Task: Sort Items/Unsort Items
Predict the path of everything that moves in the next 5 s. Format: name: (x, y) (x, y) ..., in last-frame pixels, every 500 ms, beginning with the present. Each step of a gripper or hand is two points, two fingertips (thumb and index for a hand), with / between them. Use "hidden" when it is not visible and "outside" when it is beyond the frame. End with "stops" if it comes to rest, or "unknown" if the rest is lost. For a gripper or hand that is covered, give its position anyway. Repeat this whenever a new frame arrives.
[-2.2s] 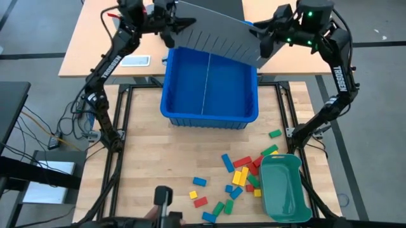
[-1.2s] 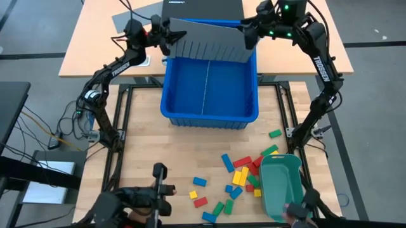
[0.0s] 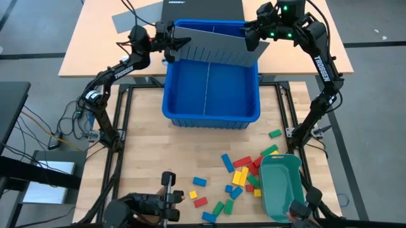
gray slotted divider: (218, 47) (220, 48) (220, 51) (220, 55) (219, 57) (219, 59) (218, 56) (220, 56) (221, 60) stops
hand on the left: (183, 198)/(163, 188) (186, 199)/(165, 190) (186, 200)/(168, 191) (186, 203)/(167, 191) (186, 206)/(167, 194) (186, 213)/(167, 199) (174, 215)/(155, 194) (158, 214)/(139, 196) (150, 217)/(132, 197) (153, 224)/(137, 199) (162, 227)/(148, 207)
hand on the right: (287, 214)/(307, 203) (287, 214)/(307, 203) (285, 214)/(304, 204) (280, 218)/(297, 209) (276, 221)/(291, 214) (274, 223)/(288, 217) (271, 225)/(289, 219) (271, 224)/(291, 217) (270, 224)/(293, 215) stops
robot's left gripper: (191, 39)/(191, 39) (193, 39)/(193, 40) (195, 44)/(195, 45) (196, 43)/(196, 47) (195, 48)/(195, 49) (195, 50)/(195, 50) (191, 45)/(190, 48) (173, 35)/(173, 38) (174, 39)/(174, 41) (180, 44)/(179, 50) (188, 54)/(187, 62)
robot's right gripper: (240, 30)/(244, 25) (240, 30)/(244, 25) (239, 36)/(243, 31) (239, 36)/(242, 32) (234, 52)/(236, 47) (237, 58)/(239, 53) (237, 57)/(237, 57) (238, 55)/(238, 54) (240, 60)/(240, 60) stops

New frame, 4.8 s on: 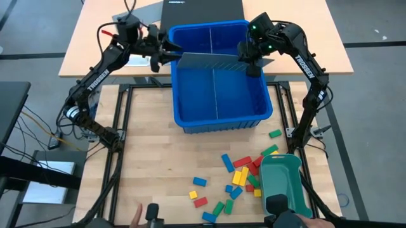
gray slotted divider: (221, 62) (221, 61) (222, 54) (223, 45) (214, 48) (206, 46) (207, 45) (211, 46) (214, 47) (216, 48) (217, 50)
hand on the left: (155, 227)/(141, 204) (167, 227)/(153, 209) outside (154, 218)/(137, 224) outside outside outside outside (151, 218)/(129, 223) (154, 211)/(134, 216) (156, 204)/(139, 208)
hand on the right: (270, 224)/(293, 214) (271, 224)/(293, 214) (281, 225)/(299, 217) (308, 224)/(332, 221) outside outside outside outside (310, 222)/(327, 213) (308, 220)/(324, 213) (306, 219)/(322, 213)
robot's left gripper: (183, 49)/(181, 57) (192, 54)/(192, 61) (191, 44)/(192, 45) (185, 34)/(185, 34) (171, 35)/(171, 35) (159, 28)/(159, 28) (152, 22)/(152, 22) (154, 21)/(154, 21) (173, 44)/(173, 44) (181, 51)/(181, 51) (179, 48)/(179, 48)
robot's right gripper: (240, 60)/(240, 60) (240, 60)/(240, 60) (238, 47)/(238, 46) (252, 24)/(254, 19) (264, 18)/(266, 12) (265, 32)/(265, 24) (261, 41)/(259, 33) (252, 34)/(252, 32) (257, 30)/(257, 30) (255, 36)/(255, 36) (256, 36)/(256, 36)

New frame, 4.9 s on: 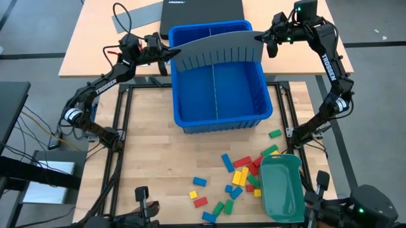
gray slotted divider: (217, 50) (217, 51) (216, 52) (216, 54) (215, 55) (214, 56) (213, 58) (211, 63) (211, 68) stops
hand on the right: (306, 219)/(322, 213) (306, 219)/(322, 214) (306, 220)/(322, 214) (305, 220)/(321, 214) (304, 219)/(319, 214) (302, 218)/(317, 212) (299, 217)/(314, 211) (294, 218)/(308, 212) (289, 218)/(304, 213) stops
robot's left gripper: (180, 50)/(180, 50) (178, 50)/(178, 50) (178, 49)/(178, 49) (177, 49)/(177, 49) (177, 53)/(177, 53) (177, 53)/(177, 53) (177, 53)/(177, 54) (178, 58)/(178, 58) (177, 64)/(177, 64) stops
robot's right gripper: (256, 36)/(256, 36) (254, 41)/(254, 41) (256, 39)/(256, 39) (256, 41)/(256, 41) (256, 43)/(256, 43) (256, 44)/(256, 44) (255, 46)/(255, 46) (254, 53)/(254, 53) (251, 61)/(251, 61) (250, 62)/(250, 62) (252, 66)/(252, 66)

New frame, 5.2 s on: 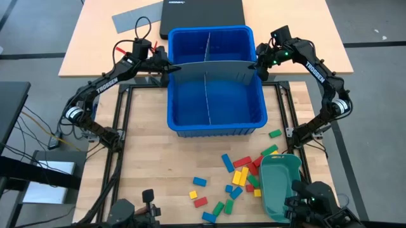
hand on the left: (157, 208)/(143, 208) (159, 210)/(144, 208) (161, 213)/(146, 208) (161, 213)/(145, 204) (161, 213)/(145, 202) (161, 212)/(145, 203) (162, 213)/(146, 203) (162, 213)/(147, 204) (162, 214)/(147, 204) stops
hand on the right: (287, 221)/(303, 216) (289, 221)/(305, 216) (291, 222)/(307, 215) (290, 222)/(308, 216) (268, 222)/(284, 215) (252, 216)/(268, 212) (259, 215)/(276, 203) (271, 219)/(285, 204) (274, 222)/(287, 210) (271, 222)/(285, 212) (268, 221)/(282, 211)
robot's left gripper: (179, 67)/(179, 67) (179, 69)/(179, 69) (182, 72)/(182, 72) (182, 71)/(182, 72) (182, 70)/(183, 71) (182, 70)/(182, 71) (181, 71)/(181, 71) (182, 71)/(182, 72) (182, 71)/(182, 72) (182, 72)/(182, 72) (181, 76)/(181, 77)
robot's right gripper: (252, 67)/(252, 67) (253, 63)/(254, 63) (253, 65)/(254, 63) (253, 47)/(257, 42) (233, 51)/(234, 49) (229, 55)/(229, 55) (229, 53)/(230, 52) (238, 56)/(240, 50) (246, 63)/(247, 61) (246, 68)/(246, 68) (245, 75)/(245, 75)

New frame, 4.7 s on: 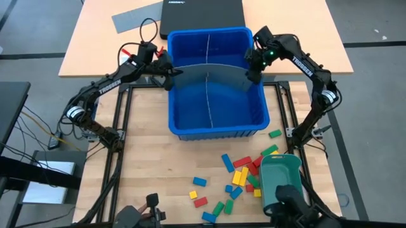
hand on the left: (162, 215)/(147, 205) (161, 218)/(145, 210) (162, 218)/(145, 210) (160, 215)/(139, 202) (162, 218)/(143, 202) (164, 218)/(145, 199) (162, 219)/(142, 201) (161, 220)/(140, 202) (162, 217)/(140, 198) (166, 211)/(143, 195) (168, 207)/(146, 194)
robot's left gripper: (183, 71)/(183, 71) (180, 79)/(180, 79) (180, 79)/(180, 79) (180, 71)/(181, 74) (180, 72)/(181, 75) (178, 77)/(178, 79) (178, 77)/(178, 77) (176, 74)/(177, 76) (178, 71)/(179, 74) (180, 64)/(181, 67) (181, 65)/(184, 70)

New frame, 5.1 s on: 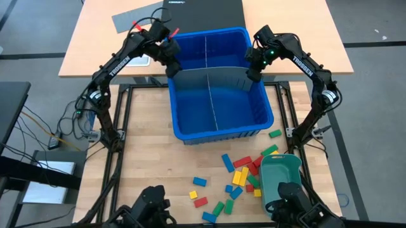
hand on the left: (167, 207)/(146, 194) (173, 211)/(154, 194) (174, 215)/(154, 198) (174, 214)/(153, 192) (175, 215)/(153, 194) (176, 215)/(154, 193) (173, 217)/(149, 198) (166, 223)/(140, 208) (164, 226)/(136, 214) outside outside
hand on the right: (271, 221)/(286, 210) (271, 221)/(286, 210) (271, 221)/(286, 210) (271, 221)/(286, 210) (270, 221)/(285, 210) (269, 220)/(284, 209) (273, 220)/(289, 209) (287, 222)/(303, 212) (295, 224)/(310, 215) outside outside
robot's left gripper: (180, 64)/(182, 70) (182, 72)/(184, 77) (182, 80)/(182, 81) (180, 75)/(181, 75) (180, 80)/(180, 80) (182, 82)/(182, 83) (184, 72)/(185, 75) (179, 67)/(182, 71) (189, 60)/(191, 62) (199, 77)/(199, 77) (214, 84)/(214, 84)
robot's right gripper: (247, 72)/(247, 72) (247, 72)/(247, 72) (247, 72)/(247, 71) (247, 72)/(247, 72) (247, 75)/(247, 74) (246, 79)/(246, 79) (246, 66)/(247, 63) (252, 57)/(255, 54) (261, 55)/(261, 55) (259, 59)/(259, 59) (258, 72)/(258, 72)

